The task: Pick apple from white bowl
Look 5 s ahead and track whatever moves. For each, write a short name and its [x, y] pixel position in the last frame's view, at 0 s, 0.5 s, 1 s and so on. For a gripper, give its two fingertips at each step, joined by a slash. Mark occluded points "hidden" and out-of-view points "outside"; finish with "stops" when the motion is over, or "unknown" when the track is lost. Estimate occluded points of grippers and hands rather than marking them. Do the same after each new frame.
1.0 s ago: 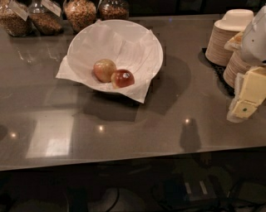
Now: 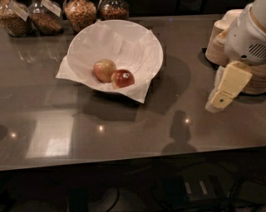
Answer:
robot gripper with yellow fingers: [214, 110]/[209, 108] [192, 101]/[189, 99] [178, 94]/[175, 92] [166, 90]/[163, 88] [147, 87]/[144, 84] [128, 84]/[126, 81] [122, 83]/[120, 80] [117, 80]/[117, 78] [114, 72]/[119, 72] [117, 68]/[125, 66] [115, 72]/[124, 68]

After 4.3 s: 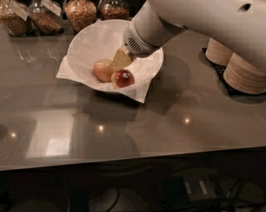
robot gripper with yellow fingers: [118, 67]/[125, 65] [116, 71]/[125, 67] [114, 75]/[124, 69] [112, 78]/[124, 71] [111, 80]/[124, 72] [111, 83]/[124, 73] [111, 84]/[124, 75] [111, 86]/[125, 76] [112, 88]/[126, 77] [114, 87]/[126, 77] [111, 85]/[123, 75]

